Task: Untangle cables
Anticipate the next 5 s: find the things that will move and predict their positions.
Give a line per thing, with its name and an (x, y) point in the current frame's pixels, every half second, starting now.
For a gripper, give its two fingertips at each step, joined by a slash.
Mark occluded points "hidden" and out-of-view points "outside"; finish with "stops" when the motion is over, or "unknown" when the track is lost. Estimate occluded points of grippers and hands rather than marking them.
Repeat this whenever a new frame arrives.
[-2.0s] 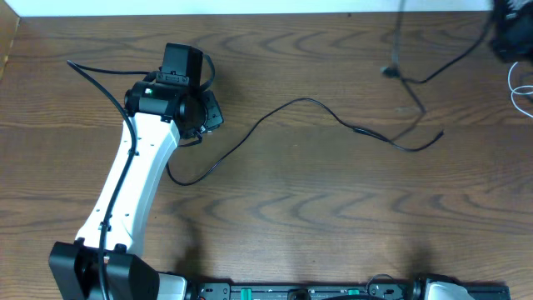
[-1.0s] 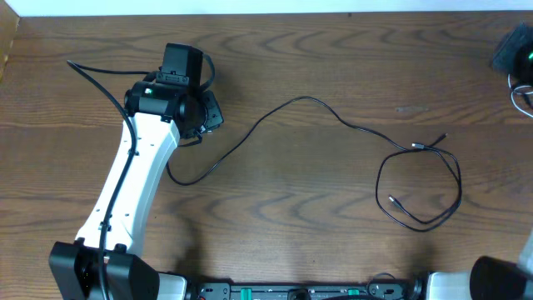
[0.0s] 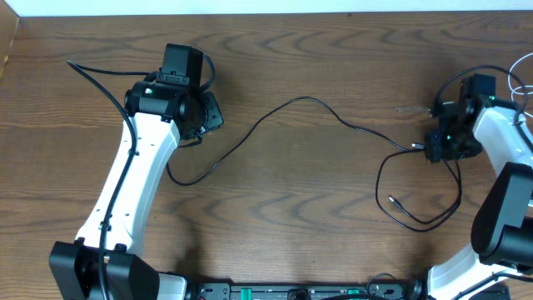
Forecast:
coiled black USB cable: (423, 189) (423, 189) (423, 189) (423, 192) (411, 181) (393, 153) (423, 145) (480, 153) (492, 170) stops
robot's right gripper: (428, 155)/(449, 152) (434, 151)/(455, 147) (433, 148)/(450, 143) (428, 155)/(445, 151) (428, 159)/(437, 158) (422, 166)/(422, 166) outside outside outside (506, 121)/(521, 136) (453, 146)/(466, 152)

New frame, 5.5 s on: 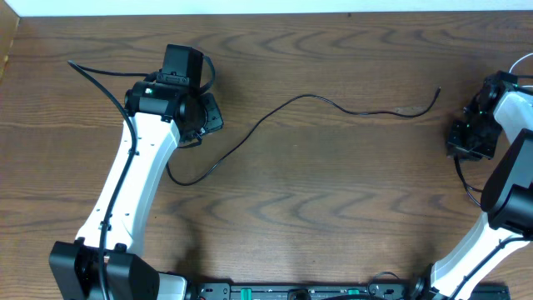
long thin black cable: (290, 127) (290, 127) (290, 127) (290, 127) (290, 127) (296, 125) (324, 117) (328, 125) (325, 128) (323, 128) (331, 133)
coiled black USB cable: (492, 169) (499, 166) (508, 163) stops
robot's left gripper: (196, 126)/(213, 121) (196, 128)/(213, 122) (196, 125)/(213, 119) (204, 123)/(224, 121) (213, 144)/(232, 147) (231, 162)/(233, 162) (272, 124)/(273, 125) (289, 124)/(290, 125) (289, 124)/(291, 125) (288, 123)/(289, 124) (282, 126)/(285, 127)
robot's right gripper: (450, 154)/(459, 157) (495, 138)/(495, 138) (509, 105)/(521, 125) (468, 61)/(492, 85) (408, 87)/(437, 103) (399, 96)/(429, 110) (371, 86)/(391, 98) (327, 71)/(342, 96) (282, 83)/(295, 111) (281, 89)/(292, 112) (287, 104)/(287, 104)

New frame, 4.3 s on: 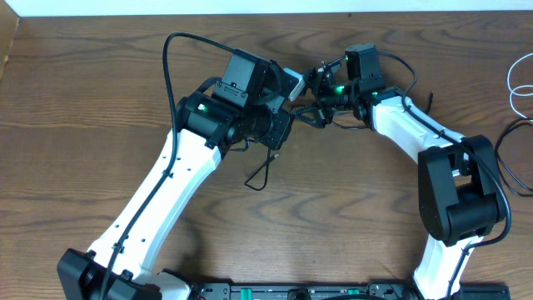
long thin black cable: (323, 128) (321, 128) (351, 143) (441, 147) (530, 150) (523, 149) stops
robot's left gripper: (288, 124)/(290, 125) (287, 125)/(288, 125) (277, 123)/(288, 128) (276, 122)/(288, 128) (276, 120)/(289, 127) (265, 114)/(302, 133) stops
robot's right gripper: (280, 89)/(291, 113) (268, 116)/(268, 116) (380, 52)/(380, 52) outside outside (508, 64)/(531, 98) (420, 89)/(465, 96) (439, 125)/(497, 121) (446, 133)/(512, 120) (446, 118)/(515, 109) (409, 162)/(461, 159)

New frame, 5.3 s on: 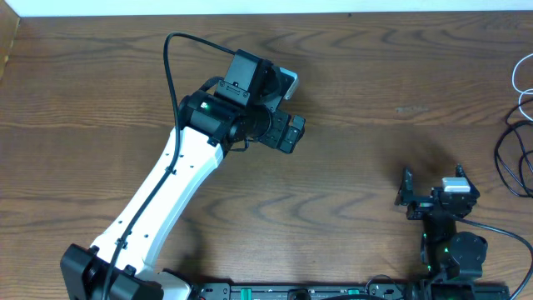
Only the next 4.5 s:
robot's left gripper: (265, 114)/(302, 133) (265, 114)/(302, 133) (264, 115)/(301, 134) (208, 76)/(254, 91) (147, 110)/(198, 117) (148, 150)/(195, 153) (153, 167)/(197, 168) stops

